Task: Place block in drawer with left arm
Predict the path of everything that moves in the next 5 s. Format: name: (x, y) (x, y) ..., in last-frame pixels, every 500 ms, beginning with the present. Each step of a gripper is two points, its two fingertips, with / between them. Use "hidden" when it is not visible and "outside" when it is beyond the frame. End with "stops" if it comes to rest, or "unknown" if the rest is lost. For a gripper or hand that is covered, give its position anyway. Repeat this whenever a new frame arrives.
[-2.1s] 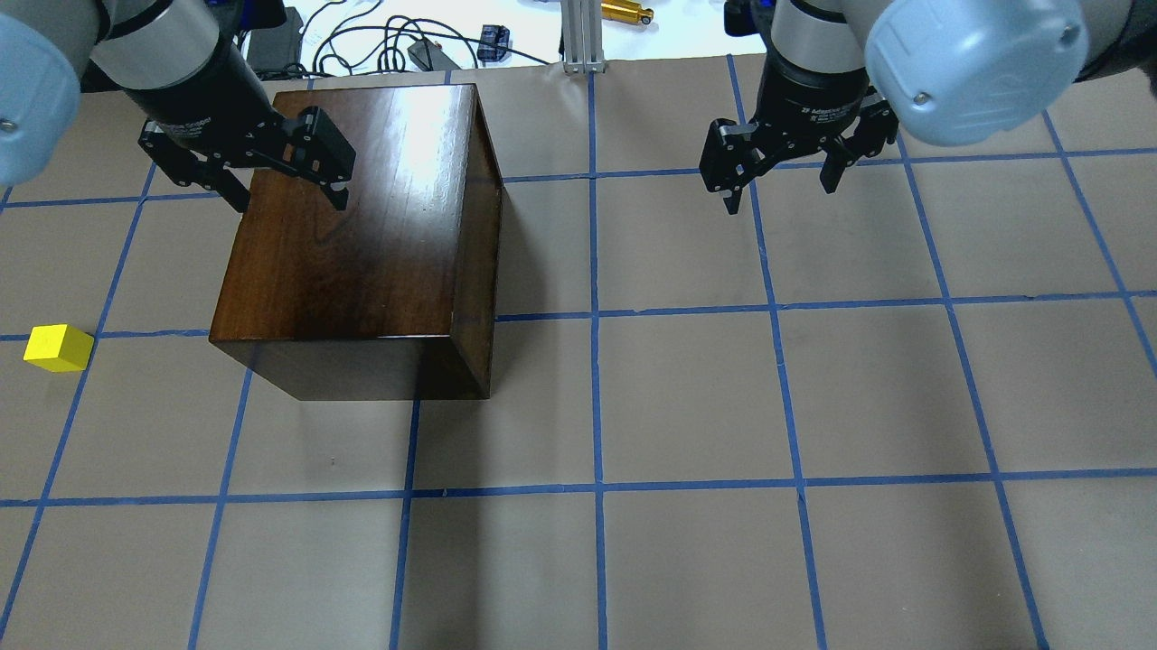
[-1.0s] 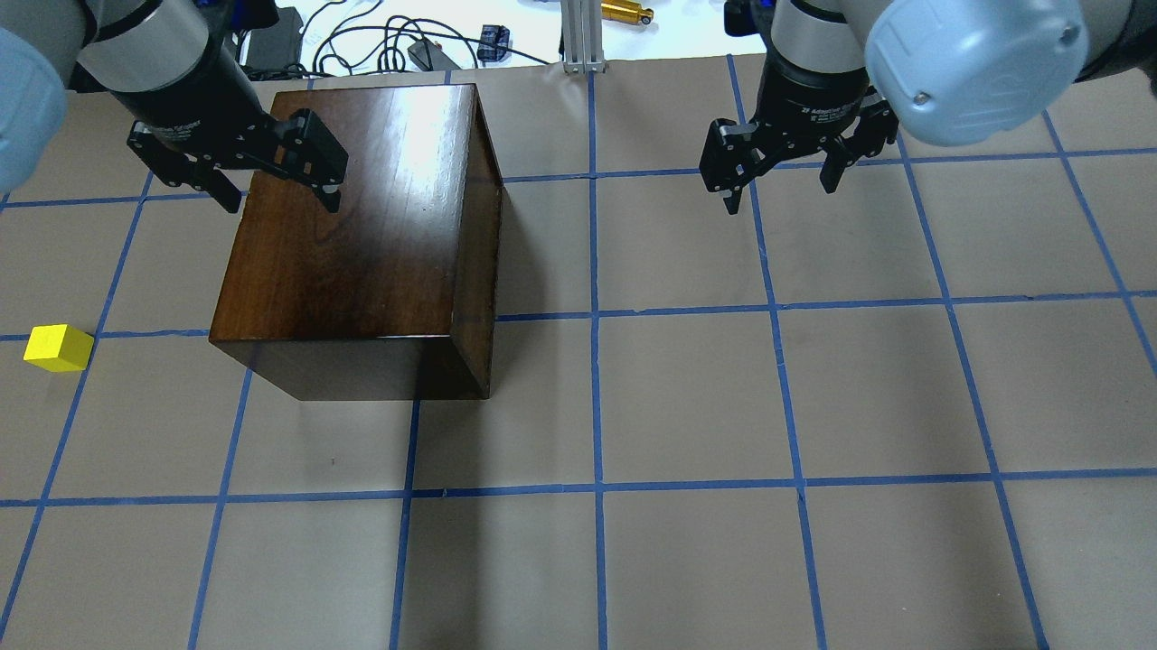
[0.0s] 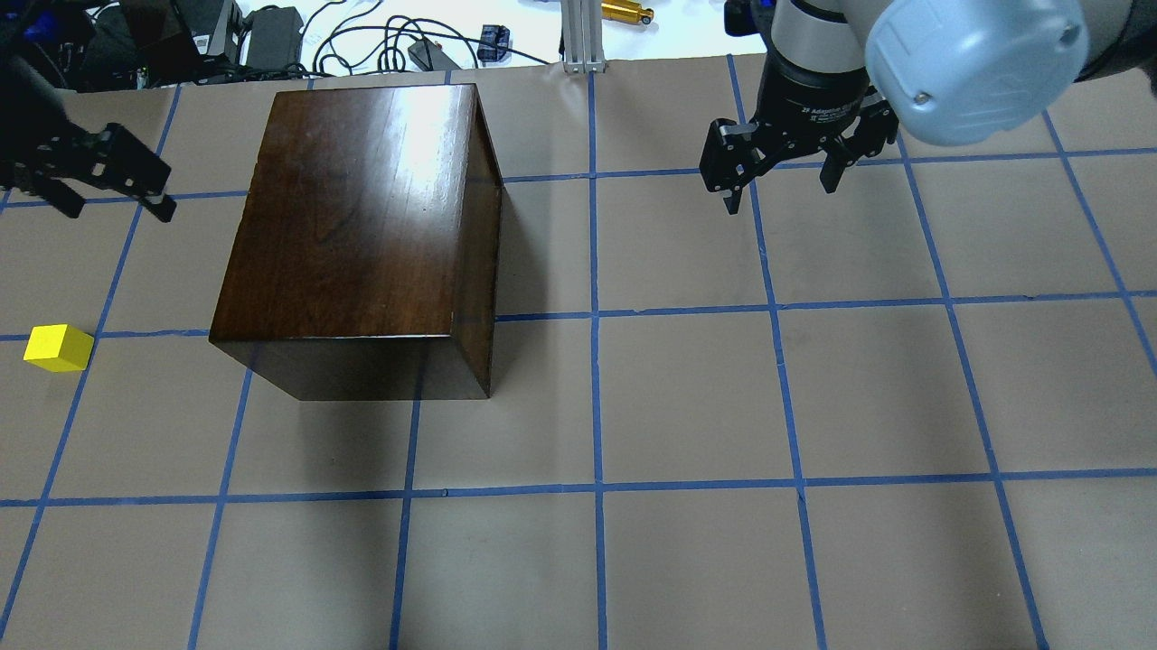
wooden drawer: hidden hidden hidden hidden hidden hidden (311, 237) (304, 237) (283, 238) (254, 241) (224, 244)
robot's left gripper: (88, 210)/(174, 213) (33, 264)/(108, 251) (103, 266)/(160, 248) (163, 261)/(207, 244) (192, 260)/(230, 246) (209, 262)/(244, 248) (224, 261)/(257, 247) (216, 260)/(250, 246) (188, 269)/(224, 254) (160, 276)/(194, 262) (120, 287)/(156, 274)

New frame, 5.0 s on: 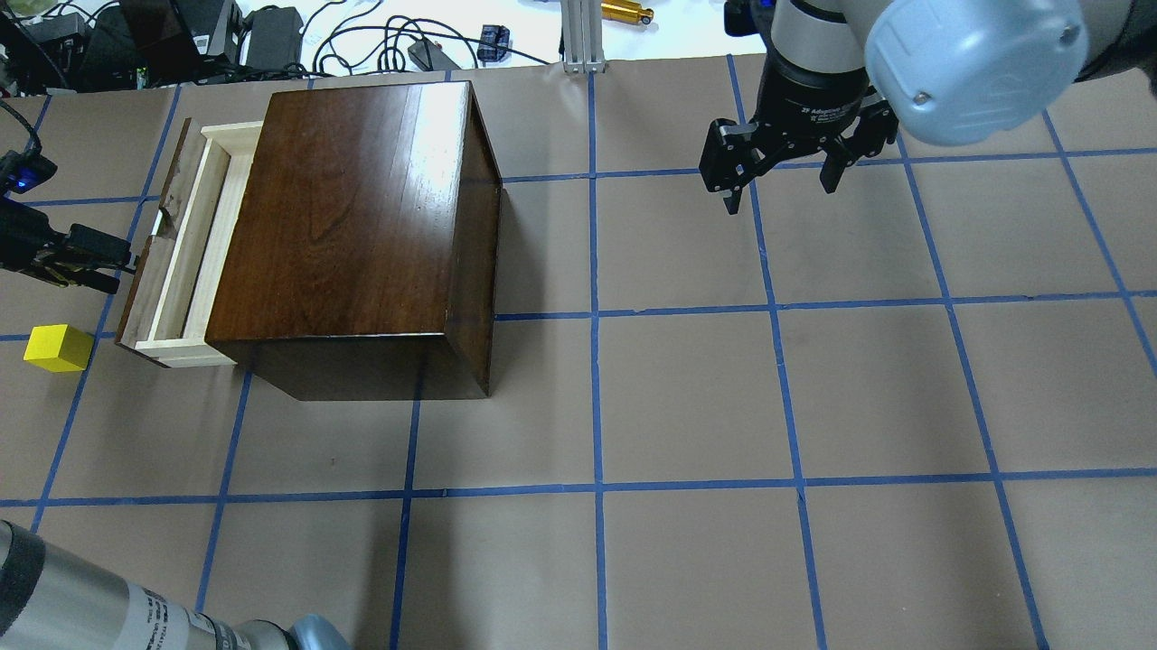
robot's left gripper: (121, 287)/(156, 274) (101, 285)/(139, 273) (53, 270)/(99, 259) outside/(29, 257) outside/(77, 234) (176, 215)/(267, 196) (245, 212)/(338, 199) (246, 211)/(339, 200) (201, 206)/(294, 203) (44, 210)/(133, 218) outside

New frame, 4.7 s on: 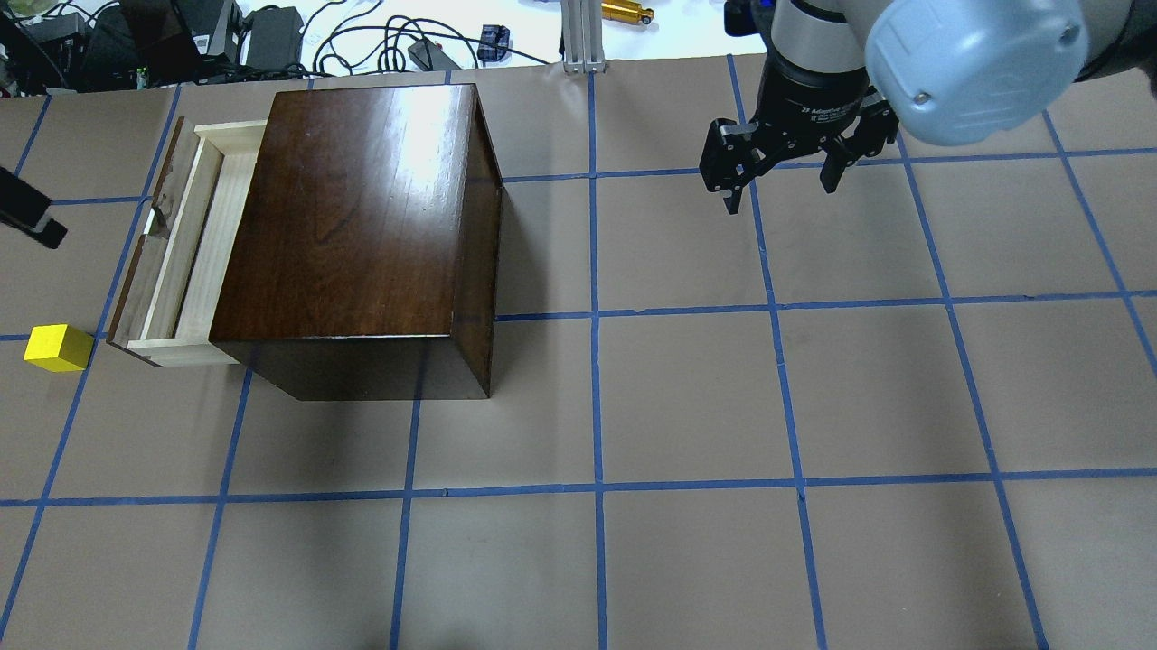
robot's left gripper: outside/(56, 240) outside outside outside (0, 309)/outside (40, 314)/(20, 370) (57, 322)/(37, 377) (65, 325)/(45, 379) (68, 328)/(50, 377) (69, 337)/(57, 368) (69, 337)/(57, 368)

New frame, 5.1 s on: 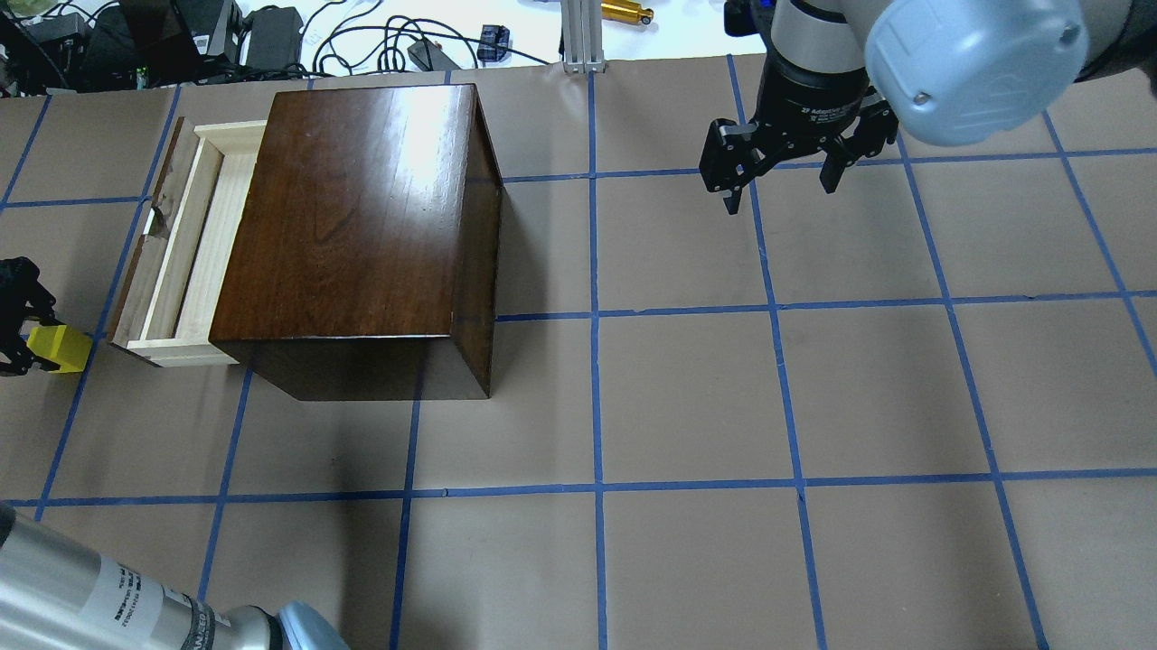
yellow block: (60, 348) (59, 348) (56, 344) (27, 309) (6, 272) (43, 218) (150, 203) (188, 225) (212, 235) stops
robot's left gripper: (69, 336)/(57, 368) (69, 336)/(56, 367) (66, 334)/(54, 366) (38, 305)/(25, 339) outside (53, 202)/(43, 242) (159, 189)/(148, 226) (198, 212)/(189, 247) (231, 223)/(224, 256) (220, 196)/(210, 253) (173, 171)/(165, 239)

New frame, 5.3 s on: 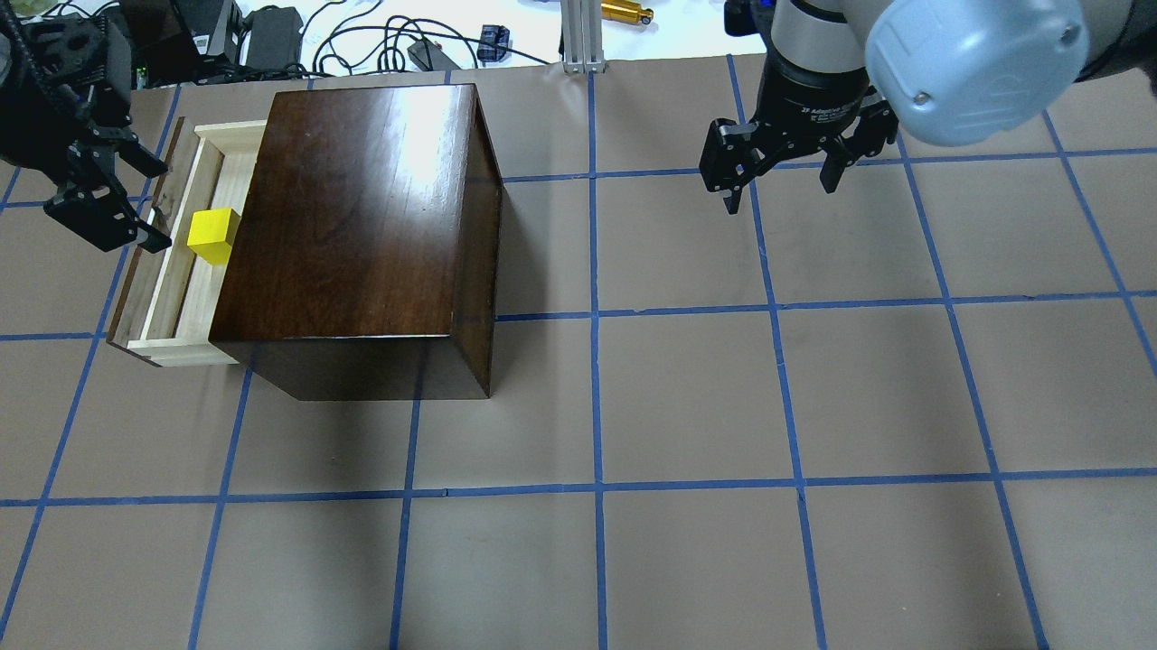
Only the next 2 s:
robot's left gripper: (164, 176)/(169, 244) (231, 185)/(284, 231) (282, 194)/(369, 207) (295, 198)/(386, 198) (293, 199)/(384, 197)

